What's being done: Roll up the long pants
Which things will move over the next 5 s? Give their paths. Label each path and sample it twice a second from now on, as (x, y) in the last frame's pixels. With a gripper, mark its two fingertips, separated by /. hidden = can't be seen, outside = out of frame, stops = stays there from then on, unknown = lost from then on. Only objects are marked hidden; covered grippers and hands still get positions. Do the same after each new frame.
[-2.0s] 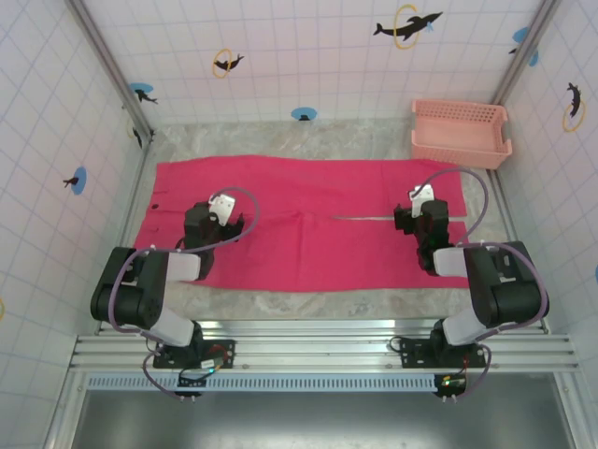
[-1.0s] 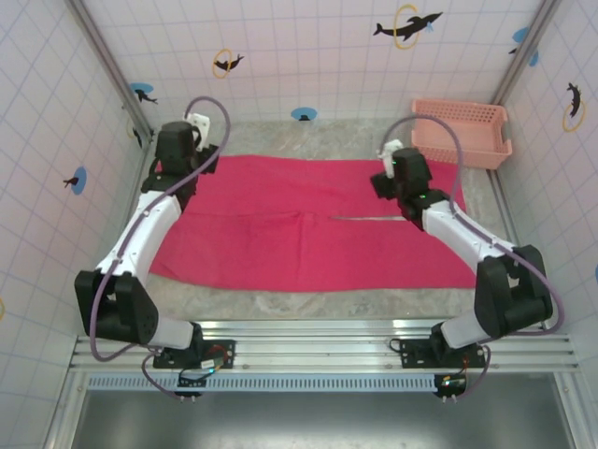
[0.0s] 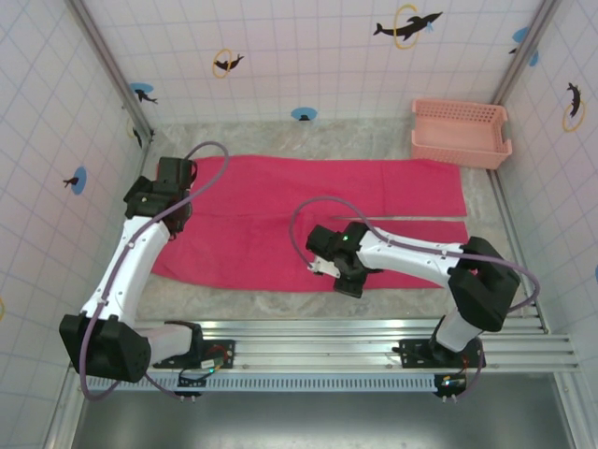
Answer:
pink long pants: (303, 224) (303, 224) (303, 222) (303, 219) (303, 216) (304, 213) (306, 210) (307, 203) (307, 194) stops
robot's left gripper: (135, 193)/(167, 213) (137, 192)/(168, 214) (149, 200)/(177, 224) (172, 216)/(194, 243) (199, 233)/(215, 263) (213, 244)/(228, 272) (217, 255)/(217, 255) (203, 199)/(203, 200) (218, 164)/(219, 165) (222, 163)/(224, 166) (200, 144)/(218, 165)
robot's right gripper: (351, 291)/(356, 272) (350, 301)/(356, 286) (354, 282)/(354, 282) (338, 244)/(338, 244) (346, 226)/(346, 226) (345, 220)/(345, 220) (348, 215)/(348, 215) (351, 199)/(351, 199) (350, 174)/(350, 174) (352, 164)/(352, 164) (355, 156)/(373, 144)

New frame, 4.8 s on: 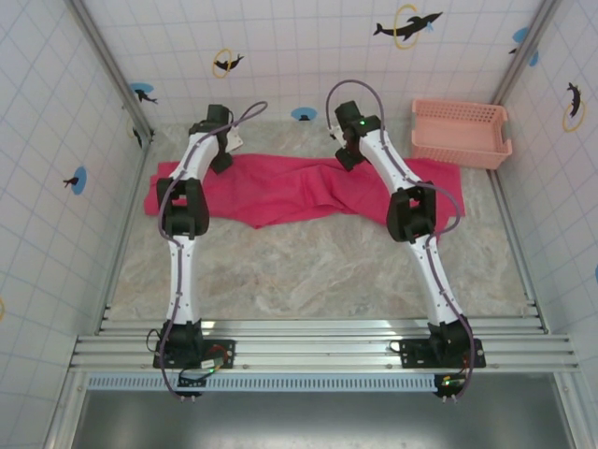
robot's left gripper: (206, 149)/(220, 168) (188, 152)/(208, 174) (174, 168)/(198, 187) (170, 178)/(194, 196) (170, 183)/(194, 201) (165, 187)/(190, 204) (152, 189)/(176, 206) (145, 180)/(170, 198) (145, 193)/(171, 209) stops
robot's right gripper: (348, 164)/(363, 153) (407, 155)/(428, 147) (446, 208)/(467, 208) (433, 215)/(449, 218) (438, 219)/(442, 219) (462, 171)/(463, 172) (455, 160)/(459, 161) (455, 167)/(476, 170) (460, 203)/(474, 208) (452, 199)/(462, 203) (458, 201)/(458, 201)

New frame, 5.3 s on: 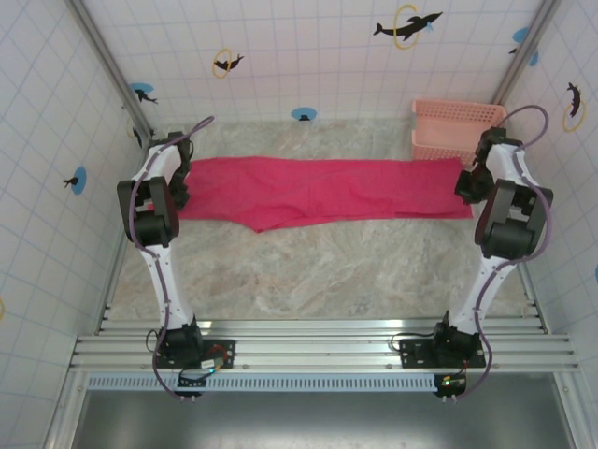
pink long pants: (306, 191) (309, 195) (309, 195) (310, 195) (311, 199) (324, 208) (323, 207) (301, 205) (286, 207) stops
robot's left gripper: (146, 194)/(172, 210) (147, 194)/(173, 210) (149, 193)/(175, 209) (244, 177)/(269, 193) (269, 208)/(295, 218) (303, 226)/(330, 238) (302, 211)/(330, 215) (162, 195)/(194, 186) (166, 212)/(196, 202) (171, 216)/(200, 207) (161, 200)/(192, 193)
robot's right gripper: (465, 202)/(466, 202) (464, 216)/(480, 221) (462, 217)/(480, 224) (463, 214)/(465, 214) (472, 210)/(473, 211) (479, 181)/(480, 182) (420, 153)/(421, 154) (303, 140)/(304, 140) (234, 181)/(236, 181) (214, 202)/(222, 203) (248, 174)/(263, 175)

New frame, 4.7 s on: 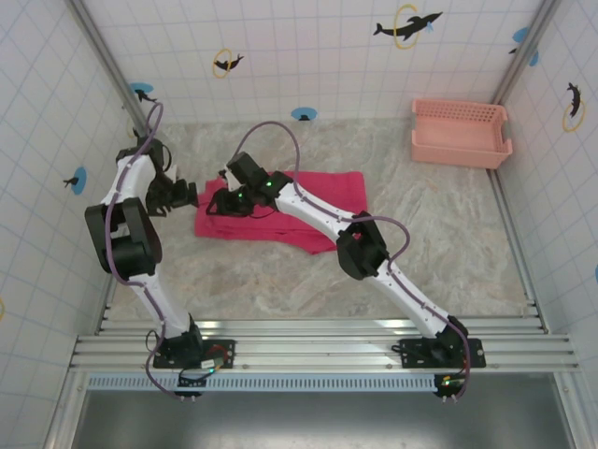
pink long pants: (285, 208) (285, 208) (285, 208) (286, 205) (287, 204) (291, 205) (294, 199) stops
robot's left gripper: (168, 214)/(197, 206) (185, 197)/(216, 192) (218, 228)/(248, 224) (220, 231)/(249, 226) (226, 204)/(254, 196) (246, 168)/(269, 153) (263, 149)/(280, 130) (243, 153)/(262, 137) (197, 159)/(227, 154) (203, 203)/(234, 208) (202, 203)/(232, 211)
robot's right gripper: (209, 211)/(222, 212) (318, 132)/(336, 135) (361, 194)/(378, 196) (356, 199)/(361, 200) (357, 215)/(359, 215) (326, 259)/(339, 259) (297, 243)/(313, 243) (328, 240)/(338, 224) (333, 271)/(334, 253) (326, 262)/(327, 245) (332, 254)/(333, 234)

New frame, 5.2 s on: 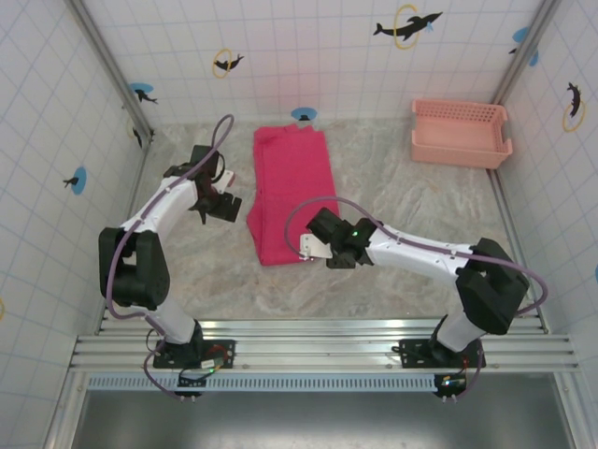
pink long pants: (294, 197) (294, 197) (294, 197) (298, 210) (297, 216) (293, 208) stops
robot's left gripper: (206, 206)/(235, 215) (210, 204)/(238, 215) (212, 207)/(239, 219) (212, 201)/(239, 214) (220, 199)/(246, 214) (233, 213)/(254, 227) (244, 222)/(259, 238) (248, 231)/(262, 247) (246, 218)/(261, 232) stops
robot's right gripper: (336, 256)/(336, 237) (327, 262)/(327, 245) (318, 255)/(319, 245) (323, 271)/(324, 269) (304, 272)/(305, 270) (303, 248)/(304, 247) (298, 249)/(300, 248) (295, 248)/(297, 248) (297, 247)/(302, 246) (312, 231)/(320, 222) (305, 270)/(306, 251)

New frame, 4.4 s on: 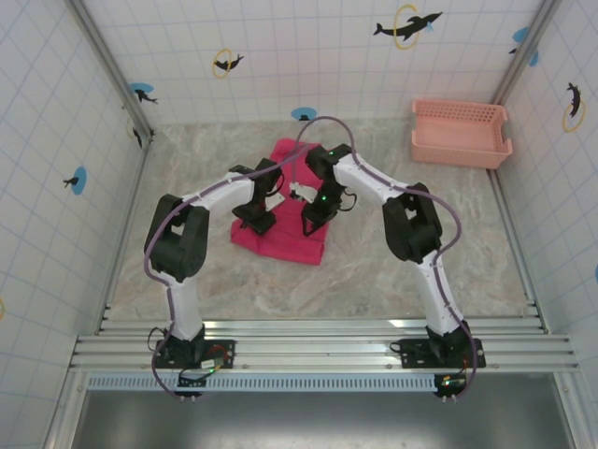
pink long pants: (291, 204) (291, 204) (291, 204) (290, 206) (286, 215) (283, 224) stops
robot's left gripper: (246, 220)/(262, 233) (248, 219)/(263, 233) (249, 219)/(265, 232) (249, 219)/(265, 233) (231, 203)/(253, 219) (225, 205)/(247, 222) (228, 218)/(243, 229) (242, 234)/(257, 243) (245, 238)/(259, 247) stops
robot's right gripper: (306, 235)/(313, 229) (305, 266)/(308, 248) (296, 262)/(296, 245) (292, 252)/(291, 248) (276, 269)/(277, 266) (280, 254)/(282, 254) (285, 254)/(287, 253) (286, 256)/(288, 255) (298, 247)/(305, 243) (308, 283)/(311, 262) (287, 282)/(286, 262)

